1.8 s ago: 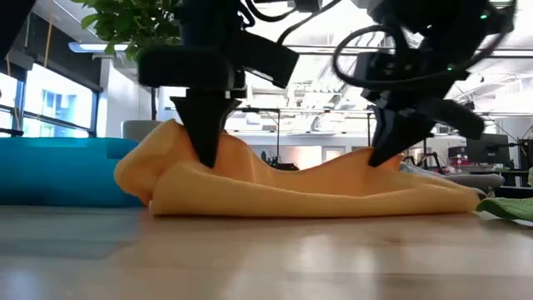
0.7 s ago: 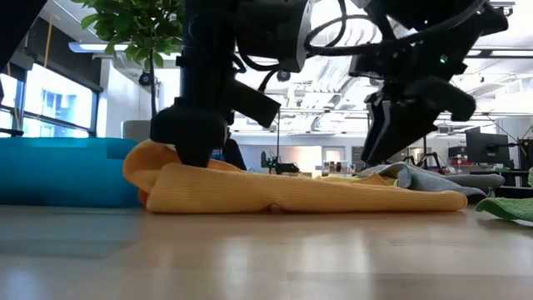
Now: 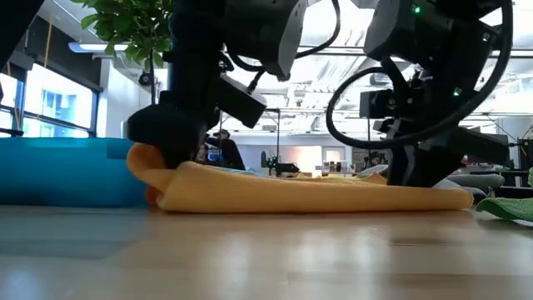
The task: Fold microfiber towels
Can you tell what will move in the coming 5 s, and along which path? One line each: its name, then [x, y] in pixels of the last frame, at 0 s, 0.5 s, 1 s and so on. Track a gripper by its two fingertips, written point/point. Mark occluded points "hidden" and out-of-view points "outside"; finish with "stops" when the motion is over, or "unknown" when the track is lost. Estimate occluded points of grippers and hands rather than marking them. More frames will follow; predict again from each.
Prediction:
orange microfiber towel: [287, 189] [305, 188] [309, 183] [307, 177] [304, 175] [302, 178] [312, 187] [301, 190] [296, 191] stops
robot's left gripper: [183, 162]/[175, 172] [181, 158]/[169, 167] [205, 139]/[186, 148] [198, 141]/[182, 149] [215, 110]/[200, 120] [219, 109]/[208, 119] [236, 117]/[227, 127] [227, 129]/[217, 136] [235, 128]/[226, 136] [238, 128]/[230, 136] [232, 124]/[223, 132]
robot's right gripper: [405, 208]/[395, 199] [427, 208]/[414, 199] [432, 206]/[418, 195] [432, 206]/[417, 195] [426, 206]/[412, 196] [420, 200]/[408, 191] [389, 155]/[386, 152] [364, 174]/[361, 169] [360, 177]/[359, 175] [360, 179]/[358, 176] [360, 181]/[360, 181]

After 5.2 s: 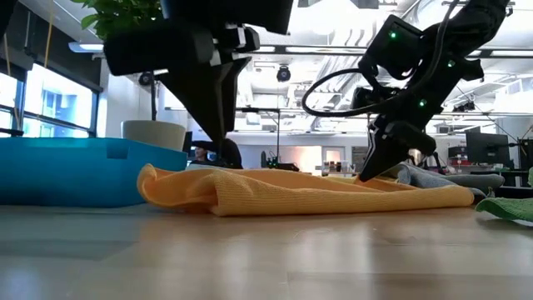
orange microfiber towel: [296, 192] [315, 192] [323, 193] [323, 193] [323, 193] [321, 189] [349, 154] [358, 124] [362, 101] [370, 92] [369, 76]
robot's left gripper: [226, 122]/[217, 130] [225, 117]/[216, 126] [229, 114]/[222, 123] [228, 114]/[220, 123] [228, 115]/[220, 124] [210, 117]/[202, 125] [194, 111]/[183, 119] stops
robot's right gripper: [361, 180]/[361, 180] [384, 164]/[384, 164] [395, 168]/[396, 167] [429, 197]/[433, 201] [423, 200]/[426, 202] [410, 182]/[410, 182] [395, 99]/[395, 99] [386, 35]/[386, 35] [378, 19]/[378, 19] outside outside

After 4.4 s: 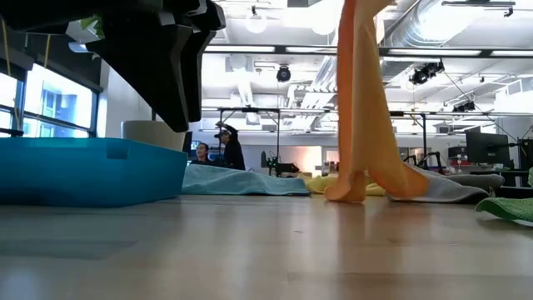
orange microfiber towel: [371, 96] [366, 79] [384, 84] [427, 107] [477, 116] [488, 123] [488, 125] [486, 124] [483, 121] [476, 114] [477, 105]
robot's left gripper: [194, 110]/[183, 117] [194, 108]/[184, 116] [195, 108]/[185, 116] [222, 98]/[217, 107] [357, 78]/[362, 81] outside outside [431, 23]/[441, 15] [443, 12]/[452, 1] [418, 44]/[427, 38] [421, 51]/[431, 42]

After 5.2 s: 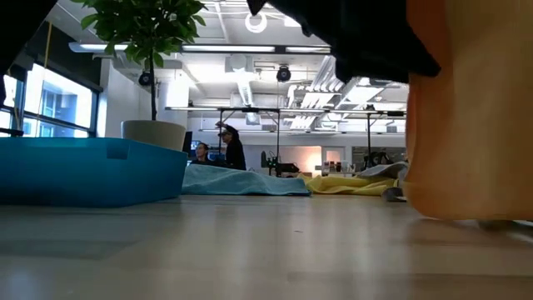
orange microfiber towel: [479, 102] [473, 104] [468, 106] [343, 107] [196, 115] [237, 147] [244, 179] [262, 187] [266, 185] [262, 175] [242, 175]
robot's left gripper: [427, 74]/[437, 66] [429, 74]/[432, 73] [419, 69]/[420, 69] [293, 47]/[293, 47] outside [209, 105]/[209, 105] [220, 144]/[221, 147] [216, 149]/[220, 160] [132, 102]/[120, 105] [41, 4]/outside outside
robot's right gripper: outside outside outside outside outside [337, 21]/[337, 21] [335, 123]/[335, 123] [348, 133]/[348, 133] [348, 138]/[348, 138] [283, 103]/[283, 103] [248, 94]/[248, 95]

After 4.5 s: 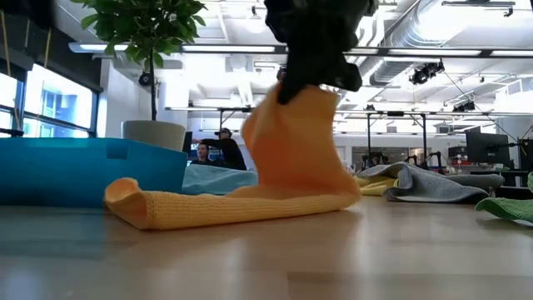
orange microfiber towel: [262, 175] [242, 175] [220, 175] [217, 200] [217, 200] [215, 200] [214, 200] [212, 200] [258, 164] [293, 152] [280, 122]
robot's left gripper: [41, 4]/outside outside outside outside outside outside [107, 17]/[98, 8] [139, 40]/[132, 35] [218, 31]/[213, 25] outside [296, 30]/[299, 6]
robot's right gripper: [283, 103]/[283, 103] [248, 94]/[248, 95] [181, 90]/[194, 108] [216, 78]/[229, 105] [285, 154]/[295, 160] [277, 194]/[288, 202] [284, 203]/[288, 208] [287, 186]/[287, 186] [319, 75]/[318, 75] [326, 70]/[326, 70] [304, 40]/[304, 40]

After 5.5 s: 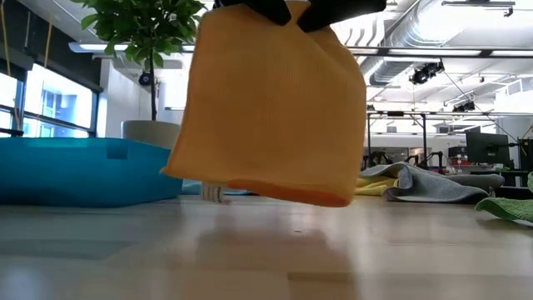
orange microfiber towel: [271, 108] [242, 115] [208, 122] [169, 136] [117, 137] [53, 168] [50, 171] hidden hidden hidden hidden
robot's left gripper: [285, 33]/[287, 15] [285, 26]/[285, 24] [229, 57]/[229, 57] [163, 91]/[164, 91] [79, 112]/[81, 113] [21, 133]/[24, 136] outside/[15, 135] [117, 85]/[131, 92] [199, 29]/[214, 19] outside outside
robot's right gripper: [299, 28]/[299, 28] [302, 25]/[298, 26] [352, 5]/[344, 10] [365, 7]/[358, 13] [366, 8]/[359, 15] [366, 9]/[359, 15] [367, 11]/[359, 18] [347, 62]/[345, 63] [295, 86]/[293, 90] [274, 143]/[275, 144] [289, 172]/[294, 172]

